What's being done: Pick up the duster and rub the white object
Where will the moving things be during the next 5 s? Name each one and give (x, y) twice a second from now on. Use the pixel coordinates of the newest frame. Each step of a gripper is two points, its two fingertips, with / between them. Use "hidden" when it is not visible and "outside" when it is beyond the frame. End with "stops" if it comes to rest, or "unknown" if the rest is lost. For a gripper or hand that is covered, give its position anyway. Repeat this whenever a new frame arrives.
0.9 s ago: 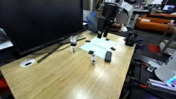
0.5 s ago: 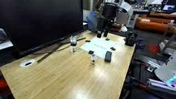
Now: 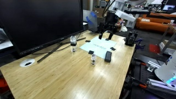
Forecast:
black duster: (108, 57) (108, 57) (108, 57) (108, 57) (108, 57) (108, 57) (108, 57) (108, 57) (108, 56) (108, 51) (109, 46)
gripper: (108, 39)/(100, 38) (110, 40)/(101, 40) (112, 46)/(103, 44) (111, 51)/(102, 49) (113, 55)/(104, 54) (114, 56)/(105, 55) (113, 56)/(104, 55) (112, 57)/(105, 56) (110, 57)/(105, 56) (111, 53)/(105, 51) (110, 46)/(105, 44)

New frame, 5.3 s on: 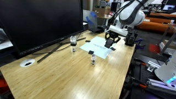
black duster: (109, 43) (109, 43) (109, 43) (109, 44) (107, 45) (106, 47) (105, 48) (104, 48) (104, 47) (102, 46) (100, 45)
gripper: (111, 45)/(106, 43) (111, 45)/(106, 43) (111, 45)/(106, 43) (111, 45)/(106, 44) (109, 46)/(104, 44) (108, 50)/(103, 48) (107, 49)/(103, 48) (107, 49)/(102, 48) (107, 49)/(102, 48) (104, 48)/(100, 46) (101, 46)/(97, 44)

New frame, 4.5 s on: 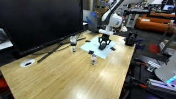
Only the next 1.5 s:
black duster: (102, 46) (100, 45) (97, 44) (95, 43)
gripper: (105, 48)/(101, 47) (101, 46)/(97, 44) (99, 45)/(96, 44) (97, 44)/(93, 43)

